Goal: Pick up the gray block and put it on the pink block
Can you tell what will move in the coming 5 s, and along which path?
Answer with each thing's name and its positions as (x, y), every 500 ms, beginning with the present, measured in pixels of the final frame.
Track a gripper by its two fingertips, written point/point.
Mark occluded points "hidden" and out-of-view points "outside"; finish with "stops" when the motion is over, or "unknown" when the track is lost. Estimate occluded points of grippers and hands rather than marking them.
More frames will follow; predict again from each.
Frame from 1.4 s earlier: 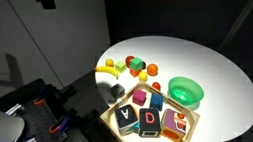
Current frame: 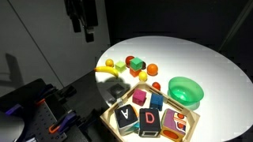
gripper: (89, 43)/(78, 34) (105, 55)/(92, 47) (108, 58)/(94, 50) (108, 63)/(94, 55) (115, 78)/(101, 69) (123, 85)/(109, 77) (126, 85)/(112, 78) (125, 87)/(113, 81) (123, 92)/(111, 85) (120, 94)/(112, 89) (121, 93)/(114, 89)

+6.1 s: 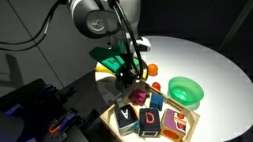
gray block: (123, 84) (132, 83) (139, 86) (140, 89) (141, 91) stops
gripper: (126, 88)/(119, 83) (136, 87)/(129, 80) (142, 90)/(135, 83) (144, 94)/(135, 86) (146, 94)/(132, 82) (144, 88)/(130, 76) (137, 77)/(124, 66) (129, 67)/(117, 57) (115, 67)/(103, 57) (105, 65)/(93, 56) (99, 60)/(87, 52)

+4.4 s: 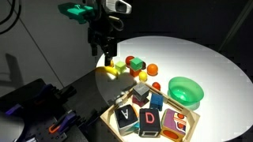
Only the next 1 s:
gripper: (107, 66)/(95, 57) (100, 61)/(88, 53) (97, 57)/(85, 49)

